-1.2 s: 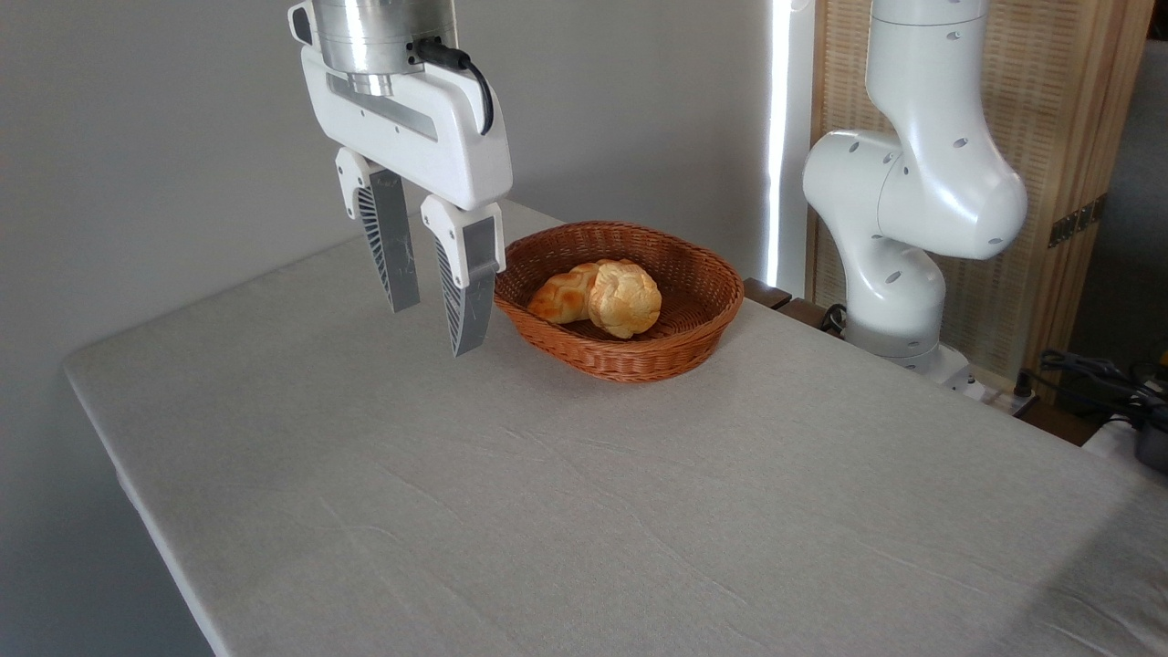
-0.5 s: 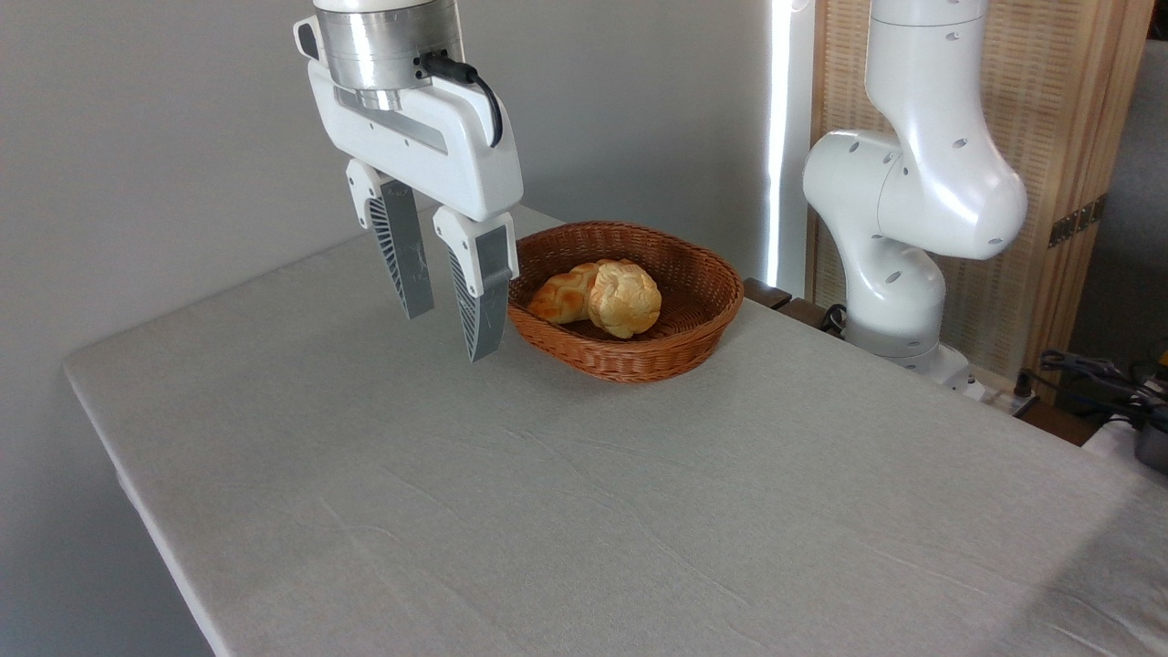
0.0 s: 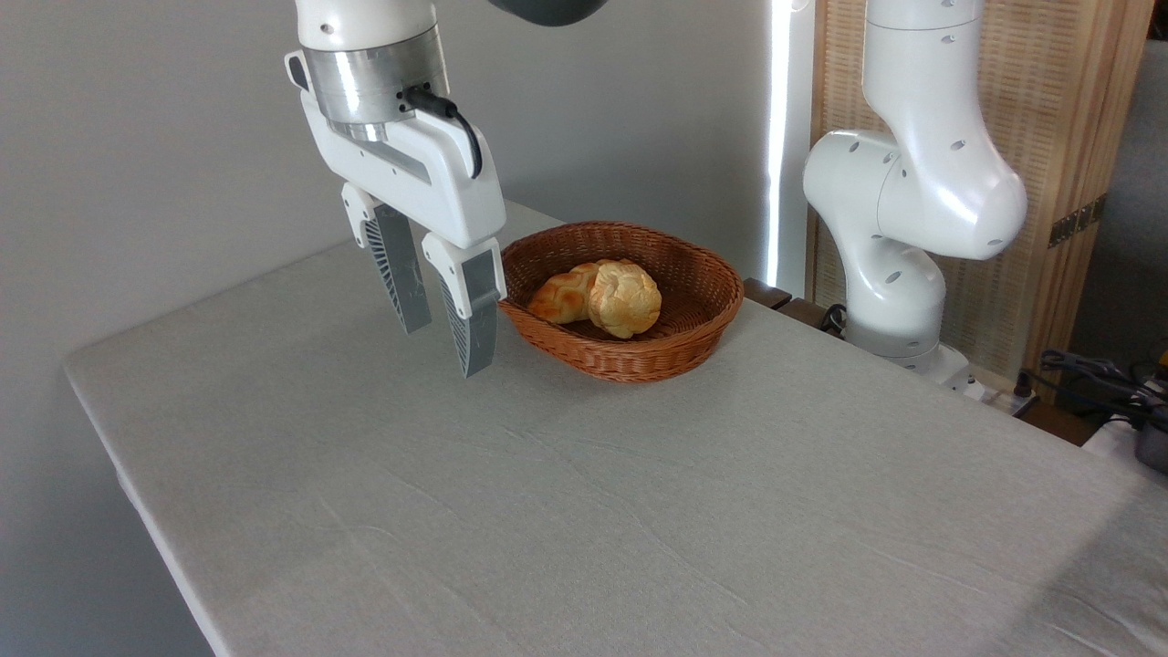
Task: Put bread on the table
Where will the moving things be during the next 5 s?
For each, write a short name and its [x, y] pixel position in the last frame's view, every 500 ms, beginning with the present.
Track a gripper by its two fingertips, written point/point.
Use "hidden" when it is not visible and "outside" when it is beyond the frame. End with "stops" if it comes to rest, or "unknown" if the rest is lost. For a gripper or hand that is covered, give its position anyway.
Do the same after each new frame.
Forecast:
round golden bread roll: [624, 299] [624, 299] [624, 299] [624, 299] [624, 299] [625, 299] [626, 299] [628, 299] [545, 260] [410, 326] [349, 396]
robot gripper: [418, 328]/[476, 372] [426, 315]/[482, 357] [435, 301]/[488, 342] [470, 260]/[516, 300] [548, 246]/[579, 277] [591, 262]/[613, 285] [600, 276]/[619, 297] [610, 289]/[625, 310] [531, 253]/[546, 270] [390, 310]/[410, 341] [352, 340]/[392, 385]

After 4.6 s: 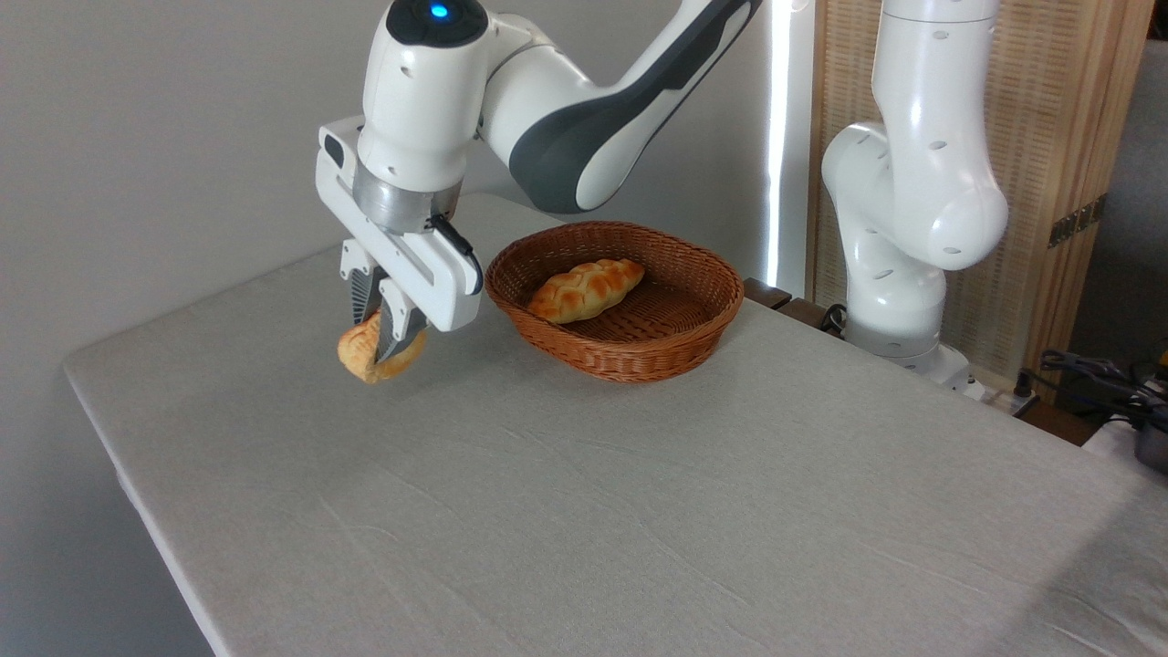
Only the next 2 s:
round golden bread roll: [381, 345] [341, 409] [314, 404] [303, 401] [303, 401]
robot gripper: [360, 327]/[381, 361] [350, 343]/[394, 391] [384, 335]/[433, 388] [417, 332]/[467, 380] [421, 325]/[474, 372]

